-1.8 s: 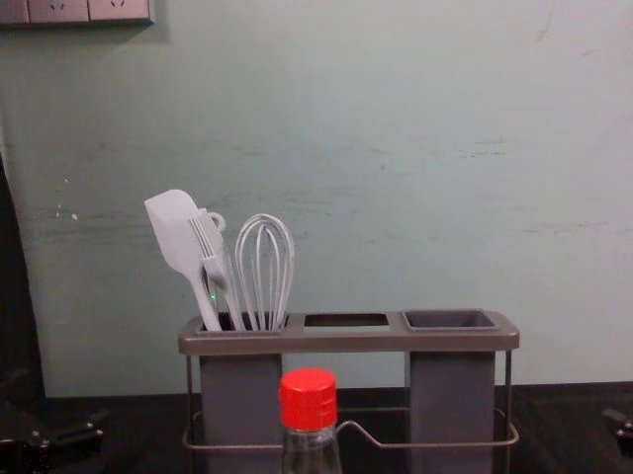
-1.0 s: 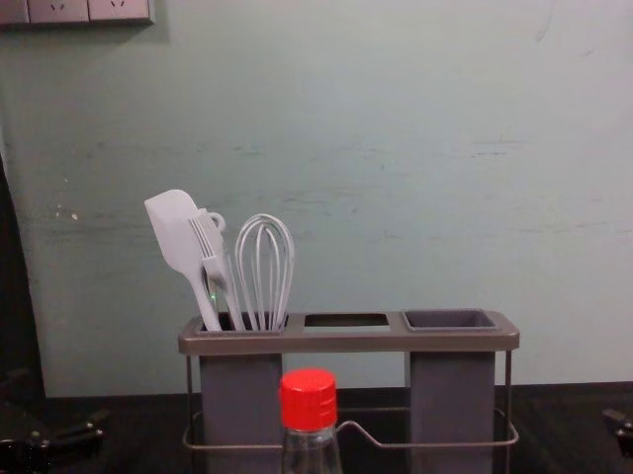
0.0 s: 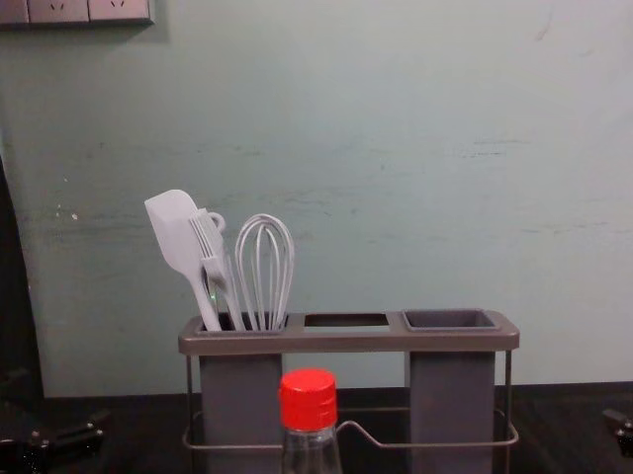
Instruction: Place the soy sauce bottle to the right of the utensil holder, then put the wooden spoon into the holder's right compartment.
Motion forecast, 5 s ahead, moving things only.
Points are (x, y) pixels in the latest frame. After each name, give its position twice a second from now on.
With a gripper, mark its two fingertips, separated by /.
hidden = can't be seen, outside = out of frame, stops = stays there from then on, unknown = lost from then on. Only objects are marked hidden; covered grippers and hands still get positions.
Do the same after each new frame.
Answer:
robot's right gripper: (612, 422)/outside (612, 422)/outside outside outside outside outside/(479, 399) (328, 462)/(381, 395) (286, 444)/(343, 384) (267, 431)/(325, 376) (262, 430)/(321, 378) (264, 427)/(319, 378)

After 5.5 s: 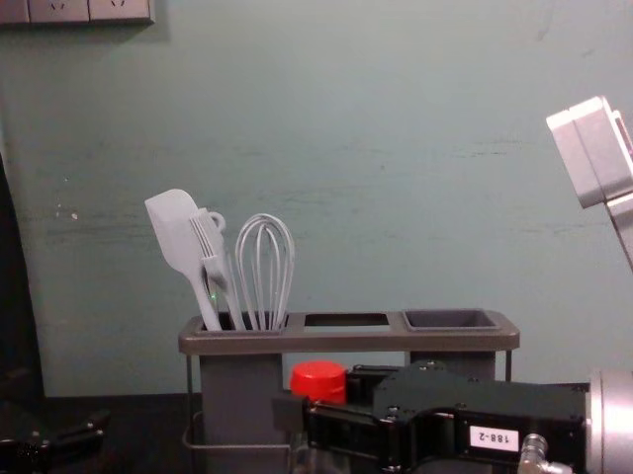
red-capped soy sauce bottle: (318, 431) (357, 417) (426, 400) (573, 442) (625, 431) (594, 400) (572, 393) (563, 395) (559, 397) stops
robot's right gripper: (278, 413)/(307, 387) (275, 389)/(299, 367) (394, 332)/(414, 312) (612, 339)/(630, 319) outside (577, 315)/(598, 306) (544, 305)/(565, 296) (537, 314)/(558, 305) (534, 325)/(554, 316) (528, 327)/(559, 314) (518, 332)/(571, 309)

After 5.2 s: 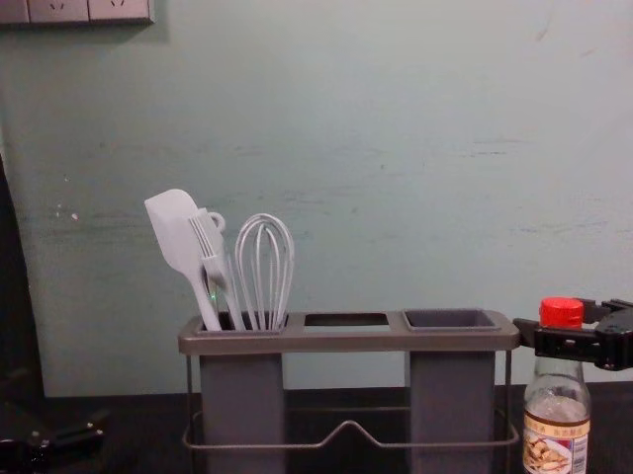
robot's right gripper: (518, 332)/(571, 309) (530, 285)/(586, 261) (561, 232)/(615, 203) (498, 337)/(554, 292) outside outside outside outside outside outside outside

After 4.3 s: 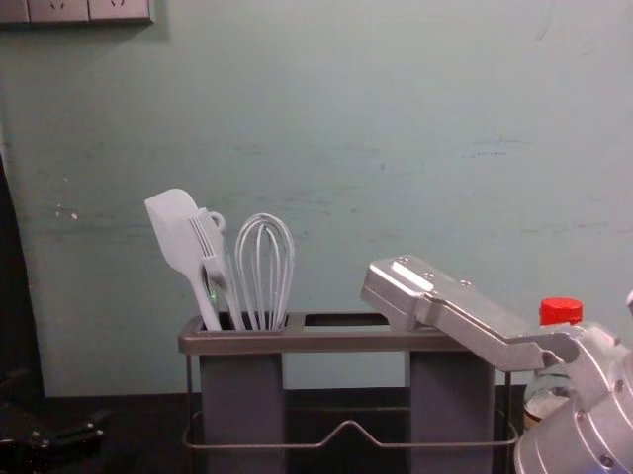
wooden spoon: hidden hidden hidden hidden hidden hidden (442, 358) (463, 234) (451, 154) (428, 150) (424, 169)
robot's right gripper: outside outside outside outside outside (353, 465)/(418, 419) (359, 302)/(426, 257) (393, 137)/(464, 96) (380, 54)/(445, 19) (360, 77)/(419, 44) (357, 117)/(411, 86)

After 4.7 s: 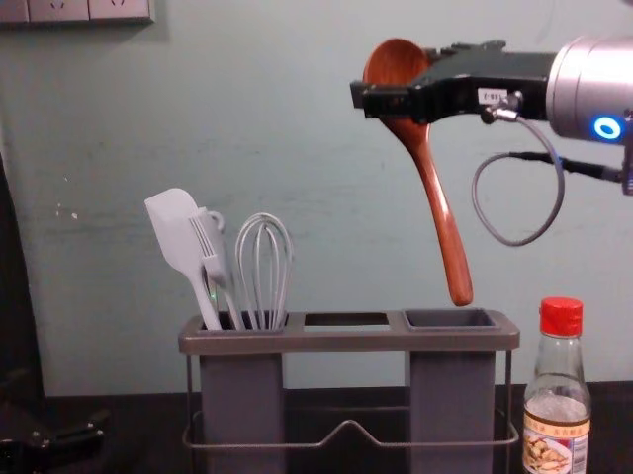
wooden spoon: (422, 160) (426, 175) (429, 190) (432, 205) (437, 250) (441, 294) (442, 316) (441, 324) (424, 321) (417, 320) (417, 320)
robot's right gripper: (359, 94)/(416, 63) (353, 125)/(407, 94) (359, 133)/(411, 103) (379, 136)/(430, 106) (393, 181)/(443, 149) (399, 243)/(447, 208) (398, 265)/(446, 229) (398, 268)/(447, 231) (394, 273)/(452, 230) (405, 257)/(468, 215) (471, 283)/(554, 243)

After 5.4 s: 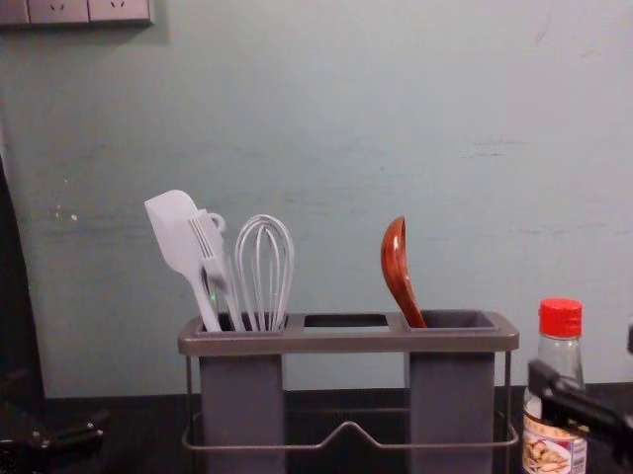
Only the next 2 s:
robot's right gripper: (533, 370)/(629, 332) (560, 429)/outside (569, 445)/outside stops

